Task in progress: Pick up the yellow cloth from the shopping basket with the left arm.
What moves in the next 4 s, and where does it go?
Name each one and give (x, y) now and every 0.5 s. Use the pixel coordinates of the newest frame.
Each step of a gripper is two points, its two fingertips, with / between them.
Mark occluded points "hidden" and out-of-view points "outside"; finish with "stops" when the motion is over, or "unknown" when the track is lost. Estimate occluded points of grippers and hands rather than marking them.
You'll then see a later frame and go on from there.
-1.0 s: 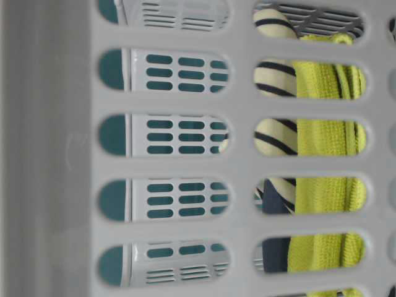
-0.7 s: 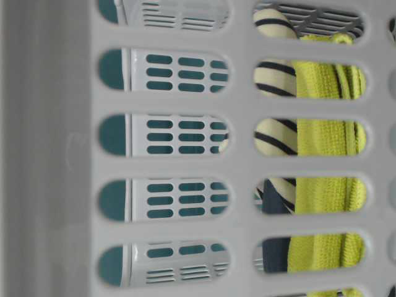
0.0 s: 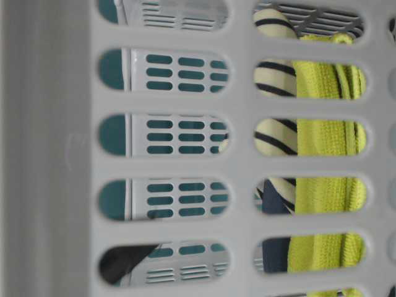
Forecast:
black robot gripper: (162, 220)/(170, 235) (319, 149)/(312, 169) (362, 147)/(355, 167) outside outside outside outside outside outside

